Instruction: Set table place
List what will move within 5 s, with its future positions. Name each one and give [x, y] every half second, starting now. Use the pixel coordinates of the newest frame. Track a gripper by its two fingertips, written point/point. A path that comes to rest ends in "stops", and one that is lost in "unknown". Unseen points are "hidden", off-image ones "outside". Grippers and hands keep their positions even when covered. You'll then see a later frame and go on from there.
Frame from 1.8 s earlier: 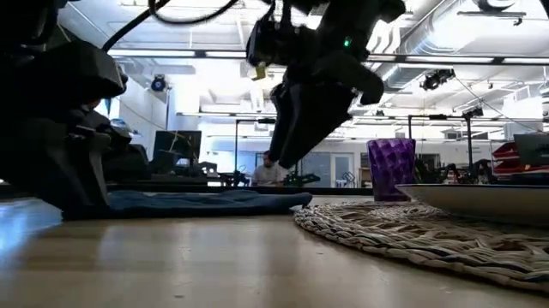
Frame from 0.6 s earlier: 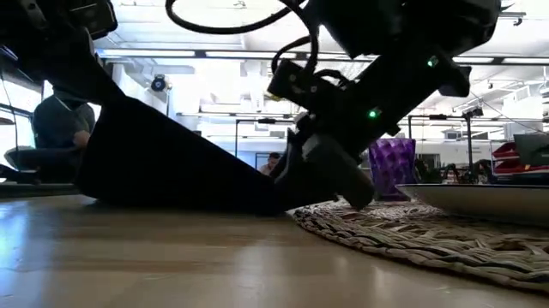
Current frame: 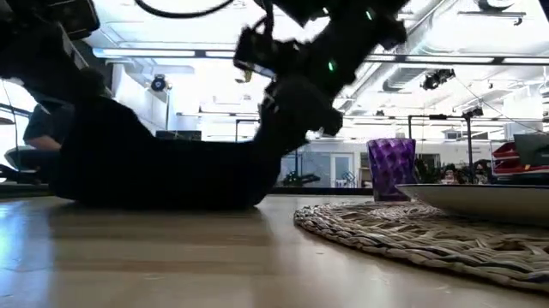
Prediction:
dark blue cloth napkin: [156, 167] [159, 167] [154, 186] [132, 193] [108, 193] [90, 189] [87, 192] [92, 197] [96, 201] [89, 202] [80, 203]
left gripper: [100, 104]/[106, 100] [108, 121]/[114, 117] [106, 159]/[114, 156] [90, 166]/[99, 164] [60, 162]/[69, 160] [11, 158]/[20, 155] [9, 164]/[18, 161] [17, 144]/[25, 142] [32, 166]/[45, 164] [63, 186]/[77, 184] [97, 190]/[109, 189]
right gripper: [253, 154]/[260, 159] [250, 138]/[256, 143] [240, 166]/[246, 170] [219, 162]/[224, 166] [203, 170]/[208, 174] [202, 202]/[208, 206] [199, 195]/[205, 199] [172, 179]/[178, 183] [161, 186]/[167, 190] [179, 187]/[184, 191] [172, 140]/[177, 144]

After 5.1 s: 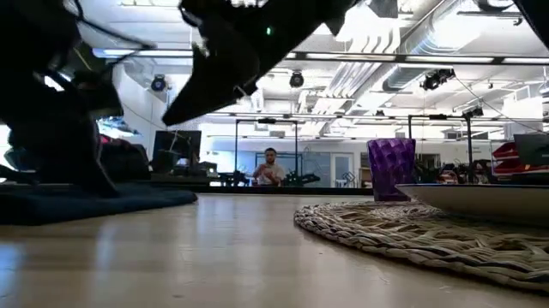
dark blue cloth napkin: [79, 203] [84, 199] [70, 199] [64, 199] stops
round woven placemat: [446, 235] [446, 235] [446, 235] [446, 235] [446, 235] [446, 235] [446, 235] [446, 235] [429, 234] [378, 228] [298, 219]
white plate with dark rim: [491, 202] [491, 202] [491, 202] [491, 202] [491, 202] [491, 202] [491, 202] [491, 202] [472, 201] [380, 198] [295, 194]
left gripper: [106, 197]/[118, 196] [116, 197]/[126, 196] [79, 197]/[91, 196] [64, 186]/[77, 183] [111, 143]/[121, 139] [189, 136]/[196, 132] [260, 166]/[266, 162] [330, 196]/[336, 192] [337, 208]/[342, 204] [257, 204]/[264, 202] [205, 201]/[212, 199]
right gripper: [161, 121]/[166, 126] [234, 104]/[240, 109] [397, 74]/[404, 75] outside outside outside outside [516, 116]/[526, 119] [509, 115]/[518, 118] [468, 123]/[478, 127] [417, 163]/[425, 165]

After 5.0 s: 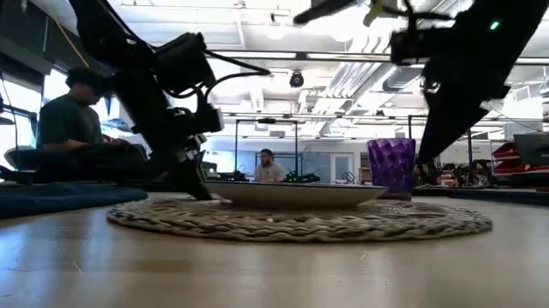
round woven placemat: [298, 219] [272, 215] [256, 213] [298, 215] [279, 214] [272, 214] stops
white plate with dark rim: [295, 194] [274, 193] [262, 192] [296, 194] [281, 194] [275, 193] stops
left gripper: [205, 201]/[212, 199] [193, 184]/[199, 183] [181, 172]/[187, 170] [207, 195]/[214, 193] [193, 198]/[199, 197] [198, 151]/[204, 148] [218, 106]/[223, 101] [216, 103]/[221, 99] [214, 102]/[220, 98] [212, 101]/[218, 97] [207, 98]/[212, 93]
right gripper: [417, 163]/[425, 165] [427, 141]/[435, 144] [436, 97]/[449, 100] [464, 89]/[480, 93] outside outside outside outside outside outside outside

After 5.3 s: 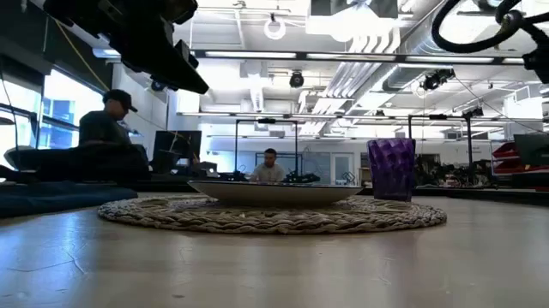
metal fork: hidden hidden hidden [534, 199] [534, 206] [534, 207] [535, 208] [480, 182] [411, 149] [342, 116] [309, 91]
left gripper: [204, 94]/[209, 89] [199, 87]/[204, 82] [201, 89]/[206, 83] [198, 87]/[203, 82] [199, 87]/[204, 82] [199, 88]/[204, 83] [198, 89]/[203, 83] [174, 92]/[179, 85] [144, 97]/[149, 89] [115, 101]/[119, 92] [155, 89]/[152, 70]
right gripper: outside outside outside outside outside [540, 216]/[547, 219] [538, 216]/[547, 220] [467, 181]/[480, 188] [379, 138]/[394, 149] [291, 95]/[308, 109] [264, 65]/[279, 77]

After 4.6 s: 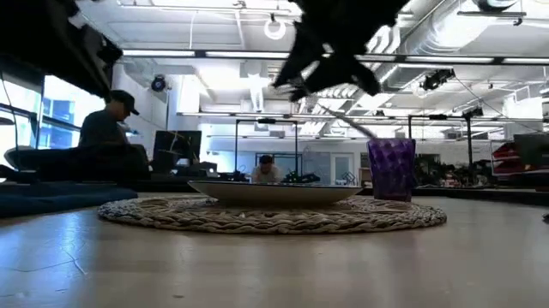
metal fork: [328, 110] [305, 86] [282, 63] [259, 39] [257, 32] [257, 30] [258, 33] [259, 36] [231, 38] [162, 65] [69, 108]
left gripper: [109, 102]/[113, 92] [166, 86]/[161, 64] [224, 69]/[209, 35] [281, 53]/[257, 7] [269, 33]/[247, 3] [259, 19]/[241, 0] [252, 15]/[242, 1] [245, 12]/[244, 2] [221, 10]/[224, 2] [178, 50]/[183, 43] [111, 109]/[119, 105]
right gripper: [274, 86]/[291, 101] [262, 59]/[276, 71] [250, 32]/[261, 40] [238, 4]/[245, 10] [236, 2]/[243, 4] [235, 0]/[242, 0] [234, 0]/[244, 0] [234, 0]/[246, 0] outside outside [230, 77]/[262, 99]

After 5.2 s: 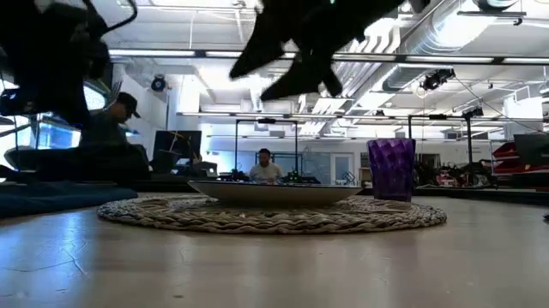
metal fork: [30, 125] [42, 156] [47, 169] [48, 173] [57, 191] stops
metal table knife: [546, 218] [546, 218] [546, 218] [546, 218] [546, 218] [546, 218] [546, 218] [543, 216] [535, 211] [528, 206] [523, 205]
left gripper: [79, 129]/[89, 127] [54, 173]/[63, 171] [50, 188]/[60, 186] [48, 191]/[62, 188] [39, 178]/[62, 173] [152, 67]/[158, 58] [171, 16]/[177, 10] [174, 14]/[180, 8] [179, 10]/[184, 5] [184, 6]/[189, 2] [185, 5]/[190, 1]
right gripper: [230, 77]/[262, 99] [199, 106]/[232, 126] [188, 108]/[221, 130] [186, 106]/[219, 128] [189, 101]/[220, 121] [354, 124]/[361, 121] [547, 142]/[547, 149] [547, 181]/[547, 187] [547, 196]/[547, 201] [546, 211]/[547, 215] [545, 213]/[547, 217]

